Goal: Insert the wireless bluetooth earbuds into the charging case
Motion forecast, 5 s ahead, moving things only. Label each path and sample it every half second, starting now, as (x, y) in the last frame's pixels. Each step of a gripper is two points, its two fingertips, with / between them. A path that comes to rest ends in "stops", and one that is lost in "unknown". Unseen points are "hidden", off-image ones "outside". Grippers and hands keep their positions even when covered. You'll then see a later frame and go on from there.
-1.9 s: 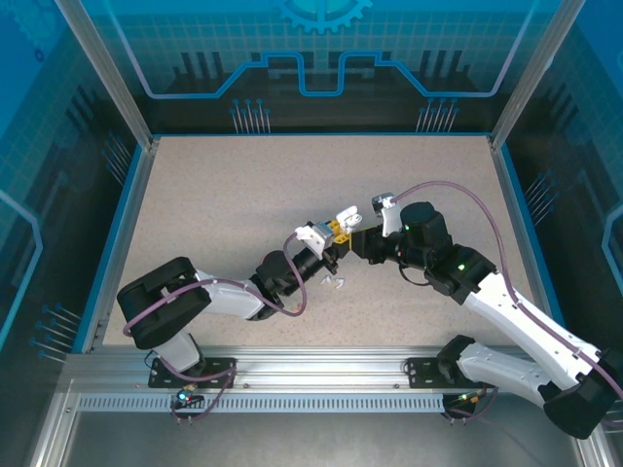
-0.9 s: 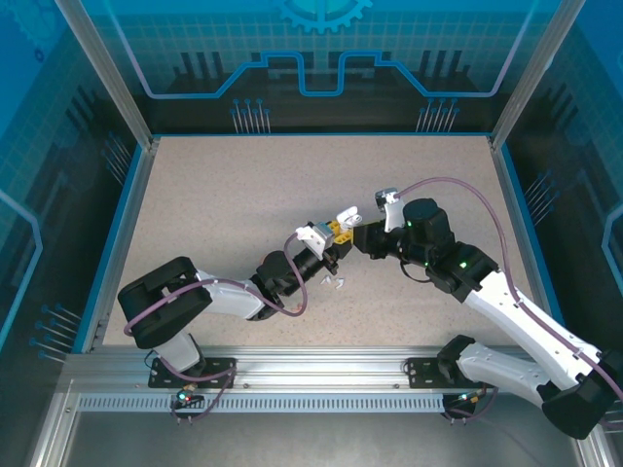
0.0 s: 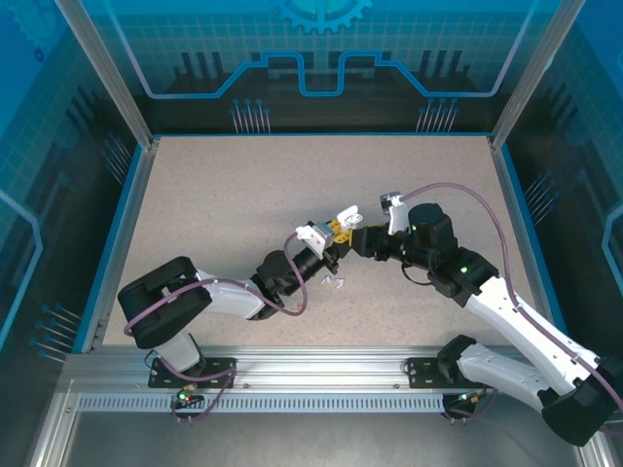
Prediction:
white charging case: (349, 218) (349, 219) (353, 223) (357, 229) stops
robot's left gripper: (347, 225)/(352, 230) (347, 226)/(353, 230) (350, 228)/(355, 233) (355, 233)/(360, 239) stops
robot's right gripper: (351, 233)/(364, 230) (349, 233)/(358, 231) (352, 230)/(359, 229) (358, 236)/(365, 234) (362, 243)/(369, 240) (362, 252)/(374, 247) (353, 249)/(366, 242) (351, 243)/(364, 236) (349, 245)/(362, 238) (351, 244)/(360, 240) (360, 237)/(368, 234)

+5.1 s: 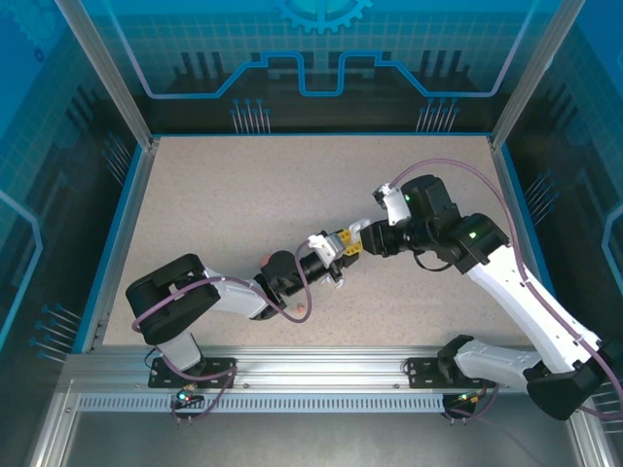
white earbud: hidden hidden hidden hidden hidden hidden (386, 279) (424, 299) (420, 294) stops
robot's left gripper: (358, 236)/(362, 242) (361, 241)/(365, 247) (363, 243)/(367, 250) (364, 244)/(367, 251) (364, 245)/(368, 251) (364, 246)/(368, 252) (365, 247)/(369, 253) (363, 244)/(367, 250) (351, 234)/(356, 240) (346, 231)/(351, 236) (346, 231)/(351, 236)
robot's right gripper: (362, 238)/(370, 235) (362, 244)/(370, 242) (363, 247)/(371, 245) (363, 248)/(370, 247) (364, 249)/(372, 248) (363, 249)/(371, 248) (363, 247)/(375, 245) (370, 241)/(385, 239) (407, 261)/(430, 266) (421, 286)/(433, 292) (419, 288)/(429, 294)

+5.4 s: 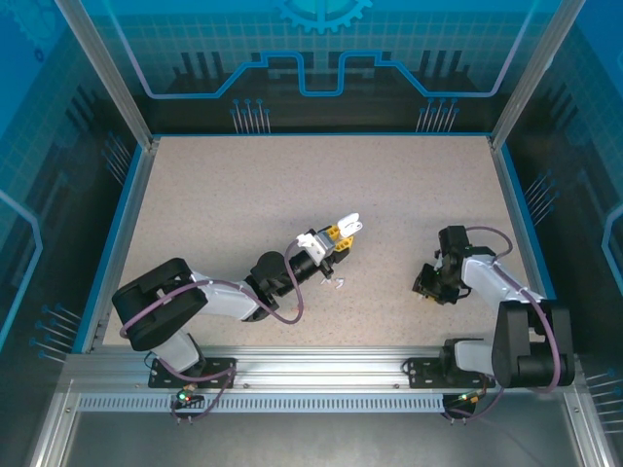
white earbud: (421, 295) hidden hidden (376, 232) (349, 229) hidden hidden hidden hidden hidden hidden
robot's right gripper: (418, 291)/(426, 296) (416, 292)/(423, 295) (415, 278)/(421, 279) (380, 230)/(386, 227) (354, 217)/(359, 211) (345, 227)/(349, 220) (343, 231)/(347, 225) (341, 234)/(345, 227) (340, 239)/(345, 229) (337, 236)/(349, 213) (362, 213)/(389, 192)

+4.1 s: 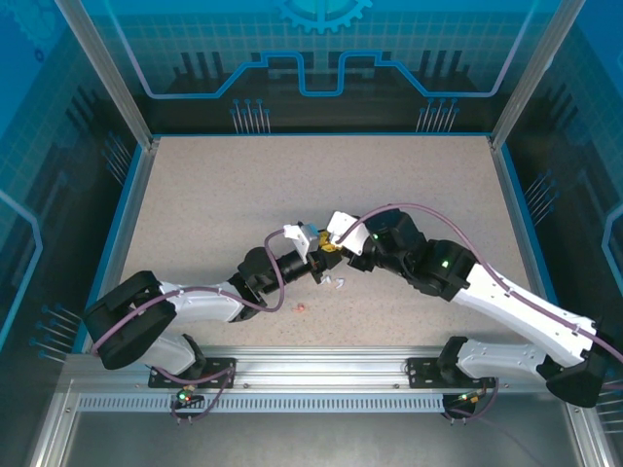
robot's right gripper: (340, 240)/(346, 227) (339, 231)/(354, 206) (358, 220)/(383, 201) (345, 231)/(366, 216) (341, 237)/(362, 223) (343, 237)/(360, 223) (340, 237)/(359, 226) (343, 237)/(363, 226) (346, 230)/(363, 219) (338, 236)/(350, 226) (345, 237)/(359, 223)

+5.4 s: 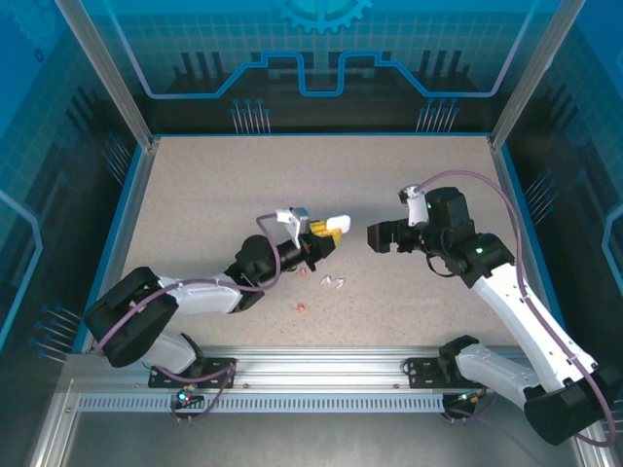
white charging case: (338, 225) (345, 213) (354, 228) (353, 229) (352, 231) (352, 231) (352, 231) (352, 231) (352, 231) hidden hidden
robot's left gripper: (335, 227)/(338, 231) (340, 216)/(345, 216) (351, 229)/(356, 228) (346, 233)/(358, 232) (325, 223)/(340, 222) (270, 210)/(285, 207) (222, 222)/(251, 216) (209, 225)/(240, 219) (207, 226)/(238, 219) (216, 225)/(245, 220) (267, 218)/(283, 222)
robot's right gripper: (371, 231)/(403, 224) (388, 239)/(421, 239) (390, 241)/(424, 241) (394, 243)/(427, 242) (384, 243)/(415, 240) (344, 255)/(356, 222) (322, 249)/(313, 217) (317, 251)/(309, 229) (314, 251)/(309, 237) (317, 248)/(314, 235) (327, 239)/(327, 223)

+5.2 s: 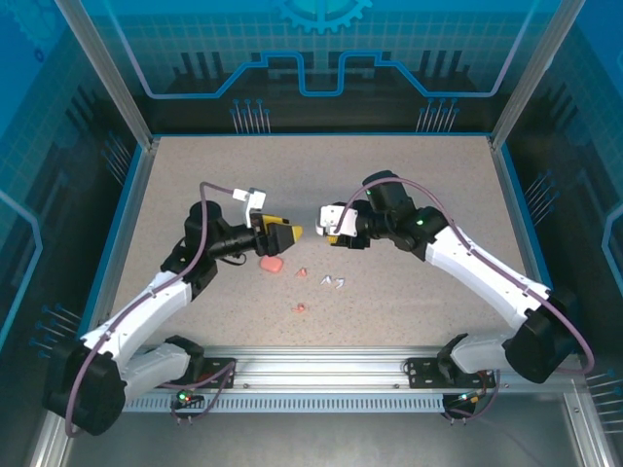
white charging case: (324, 228) (328, 229) (329, 230) (330, 230) (330, 223) (329, 214) (331, 217) (331, 216) (331, 215) (329, 215) (322, 221)
robot's left gripper: (288, 222)/(301, 229) (318, 227)/(327, 233) (328, 226)/(335, 229) (331, 226)/(335, 227) (329, 222)/(332, 223) (327, 216)/(329, 222) (329, 218)/(330, 225) (329, 218)/(331, 226) (329, 218)/(331, 225) (329, 219)/(331, 227) (315, 229)/(318, 236)
robot's right gripper: (329, 235)/(330, 217) (333, 233)/(335, 216) (334, 233)/(335, 215) (335, 232)/(336, 214) (340, 241)/(348, 200) (353, 239)/(371, 196) (343, 231)/(361, 190) (337, 223)/(354, 182) (336, 216)/(355, 176) (334, 209)/(354, 168) (345, 208)/(371, 177)

